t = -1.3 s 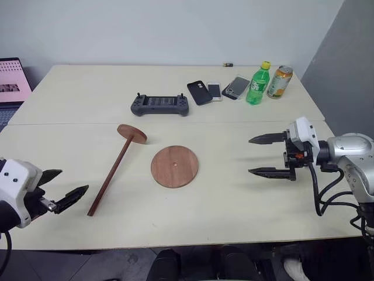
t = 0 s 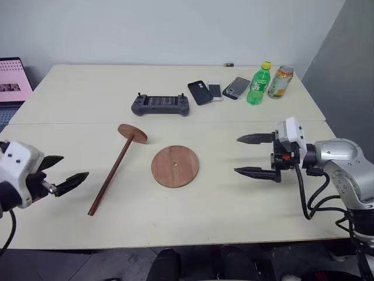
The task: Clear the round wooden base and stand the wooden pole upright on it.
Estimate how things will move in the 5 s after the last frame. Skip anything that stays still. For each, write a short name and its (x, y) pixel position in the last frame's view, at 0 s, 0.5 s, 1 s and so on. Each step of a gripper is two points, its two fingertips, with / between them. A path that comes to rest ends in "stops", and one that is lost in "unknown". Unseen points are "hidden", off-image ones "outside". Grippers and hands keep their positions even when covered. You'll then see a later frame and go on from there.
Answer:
wooden pole with disc top: (116, 164) (116, 164) (116, 164) (116, 164) (116, 164) (123, 137) (140, 108) (159, 103) (168, 108) (173, 114) (173, 114)
left gripper: (64, 157)/(89, 172) (99, 142)/(119, 154) (123, 145)/(137, 150) (131, 152)/(139, 152) (133, 151)/(138, 152) (139, 126)/(141, 128) (152, 96)/(155, 98) (168, 88)/(173, 90) (176, 92)/(181, 95) (180, 99)/(184, 102) (181, 100)/(185, 103)
right gripper: (237, 139)/(234, 169) (217, 150)/(217, 183) (207, 155)/(207, 191) (205, 152)/(205, 188) (205, 150)/(205, 185) (207, 151)/(207, 186) (211, 148)/(210, 183) (214, 144)/(209, 177) (213, 149)/(204, 179) (215, 156)/(205, 186) (216, 157)/(205, 187)

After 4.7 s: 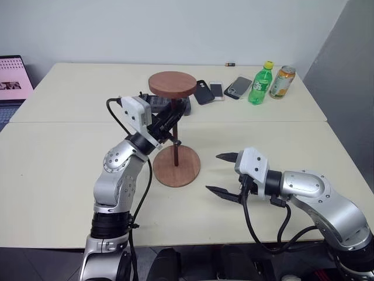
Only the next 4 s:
wooden pole with disc top: (174, 114) (173, 114) (172, 114) (169, 117) (164, 121) (165, 124) (164, 124) (163, 123) (162, 121)
left gripper: (182, 100)/(186, 103) (181, 100)/(185, 103) (180, 102)/(184, 105) (177, 106)/(181, 108) (173, 111)/(177, 114) (173, 114)/(177, 117) (170, 116)/(175, 119) (167, 123)/(176, 129) (163, 130)/(177, 138)

